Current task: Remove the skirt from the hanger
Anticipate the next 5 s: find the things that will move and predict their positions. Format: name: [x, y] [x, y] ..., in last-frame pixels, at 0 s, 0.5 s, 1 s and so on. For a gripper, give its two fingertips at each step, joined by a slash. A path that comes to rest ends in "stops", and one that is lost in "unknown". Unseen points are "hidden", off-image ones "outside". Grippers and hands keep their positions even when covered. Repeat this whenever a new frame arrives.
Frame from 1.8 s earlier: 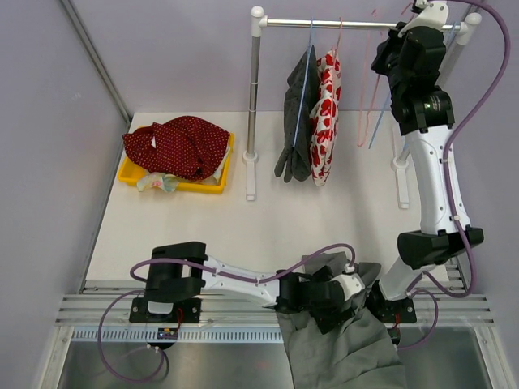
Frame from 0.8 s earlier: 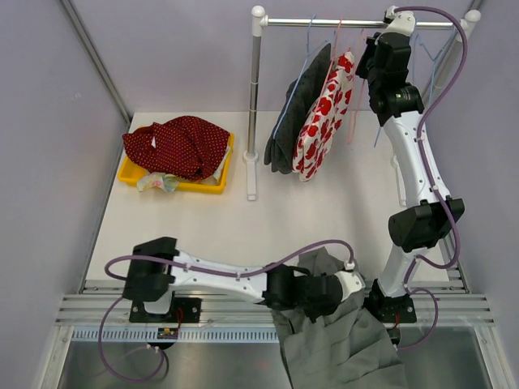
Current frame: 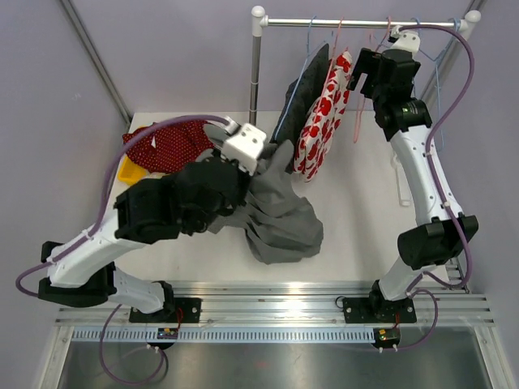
grey pleated skirt: [266, 199] [189, 126] [188, 144] [199, 156] [197, 155] [196, 155] [195, 155] stops
white skirt with red flowers: [323, 118] [325, 118] [324, 120] [324, 115] [325, 119] [324, 113] [334, 100] [339, 126] [342, 153] [340, 159] [336, 164]
pink wire hanger: [370, 75] [383, 81] [369, 79] [380, 81] [376, 81] [377, 81] [381, 81] [377, 81] [373, 81] stops
pink wire hanger: [328, 82] [332, 82] [331, 83] [332, 81] [332, 83] [333, 78] [346, 64] [362, 90] [375, 115] [372, 121] [370, 126]
robot's left gripper: [250, 167]/[250, 167] [155, 66]/[155, 66] [166, 105]/[167, 105] [165, 138]/[193, 134] [137, 124]/[171, 117] [146, 160]/[177, 153] [158, 160]/[189, 157] [242, 135]/[269, 149] [309, 139]/[326, 158] [329, 148]/[343, 162] [315, 161]/[315, 161]
robot's right gripper: [357, 76]/[389, 84] [387, 90]/[422, 102] [393, 115]/[426, 127] [369, 100]/[402, 105] [331, 85]/[361, 89] [328, 97]/[328, 97] [342, 79]/[342, 79] [364, 101]/[364, 101] [361, 135]/[361, 135] [356, 142]/[356, 142] [356, 145]/[356, 145]

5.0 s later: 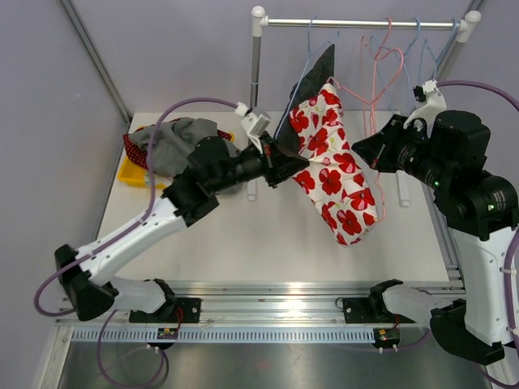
white skirt with red flowers: [334, 163] [301, 161] [251, 180] [172, 152] [162, 171] [162, 183] [165, 188] stops
pink wire hanger: [372, 81] [376, 81] [374, 79] [372, 79] [371, 79] [368, 79] [359, 77] [380, 80] [386, 81] [397, 77] [384, 77]
pink wire hanger: [370, 126] [371, 109] [389, 86] [369, 88] [361, 86] [358, 74] [352, 71] [357, 81] [358, 81] [369, 78] [366, 77]
blue wire hanger: [305, 75] [303, 70] [303, 70] [303, 77] [306, 80] [310, 80] [311, 77] [311, 75] [311, 76] [314, 77] [320, 76]
blue wire hanger: [397, 79] [399, 79] [397, 79] [400, 79] [400, 79] [396, 79] [396, 79] [403, 79] [410, 79] [413, 79] [406, 78]
robot's left gripper: [310, 161]/[310, 161] [241, 175]/[241, 175] [175, 169]/[175, 169] [144, 64]/[144, 64] [164, 103]/[164, 103] [177, 127]/[184, 125] [156, 126]/[183, 117] [161, 130]/[194, 125] [133, 187]/[168, 180] [132, 213]/[166, 206] [133, 205]/[168, 198]
robot's right gripper: [356, 145]/[356, 145] [363, 122]/[363, 122] [382, 100]/[382, 100] [360, 101]/[360, 101] [353, 104]/[353, 104] [353, 92]/[353, 92] [346, 84]/[346, 84] [338, 94]/[369, 98] [338, 72]/[372, 77] [308, 85]/[331, 87] [315, 89]/[315, 89]

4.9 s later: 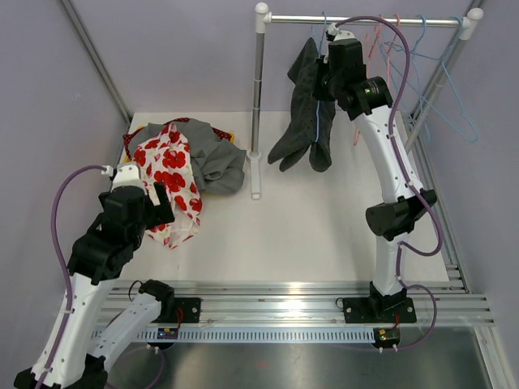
dark grey dotted skirt: [307, 111] [311, 107] [311, 155] [316, 167] [303, 161] [281, 147] [266, 133] [204, 131] [179, 129] [186, 144] [185, 143]
pink wire hanger: [387, 77] [367, 77] [377, 79] [384, 79] [385, 79] [381, 79] [384, 79] [381, 78] [382, 78] [385, 78] [396, 77]
blue wire hanger: [319, 77] [328, 69] [323, 111] [326, 114] [323, 114] [318, 109] [323, 106] [326, 83] [324, 71] [320, 66] [317, 71]
blue wire hanger: [409, 78] [389, 76] [397, 78] [406, 79] [409, 79] stops
robot's left gripper: [133, 210]/[167, 203] [199, 139]/[228, 144] [281, 116]/[299, 128] [314, 133]/[320, 138] [304, 131]/[305, 131] [287, 109]/[287, 110] [264, 65]/[264, 65] [179, 80]/[179, 80] [171, 89]/[171, 89] [164, 144]/[189, 136] [149, 152]/[179, 142]
robot's right gripper: [314, 89]/[314, 89] [322, 85]/[322, 85] [315, 126]/[315, 126] [317, 131]/[317, 131] [317, 130]/[317, 130] [316, 131]/[316, 131] [322, 131]/[322, 131] [330, 102]/[330, 102] [324, 91]/[324, 91] [322, 78]/[322, 78] [317, 88]/[317, 88]

